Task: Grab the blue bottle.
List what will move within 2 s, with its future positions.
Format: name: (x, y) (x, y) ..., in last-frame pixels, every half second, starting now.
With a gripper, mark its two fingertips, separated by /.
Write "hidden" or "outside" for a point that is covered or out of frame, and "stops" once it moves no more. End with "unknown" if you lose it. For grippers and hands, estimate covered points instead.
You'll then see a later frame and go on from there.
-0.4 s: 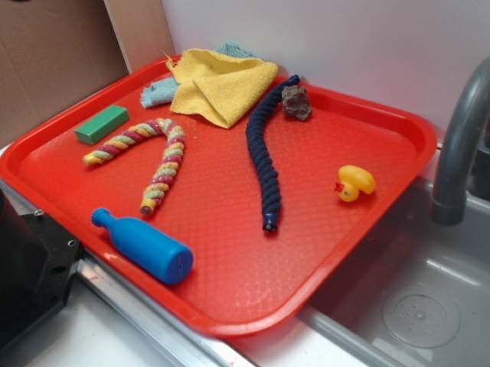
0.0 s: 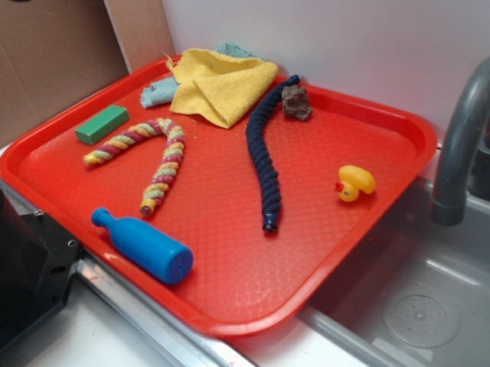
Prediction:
blue plastic bottle: (145, 246) (145, 246) (145, 248) (159, 238) (158, 216)
robot's right gripper: outside (114, 107)/(122, 148) (173, 194)/(151, 244) (183, 215)/(159, 264) (197, 206)/(182, 251)

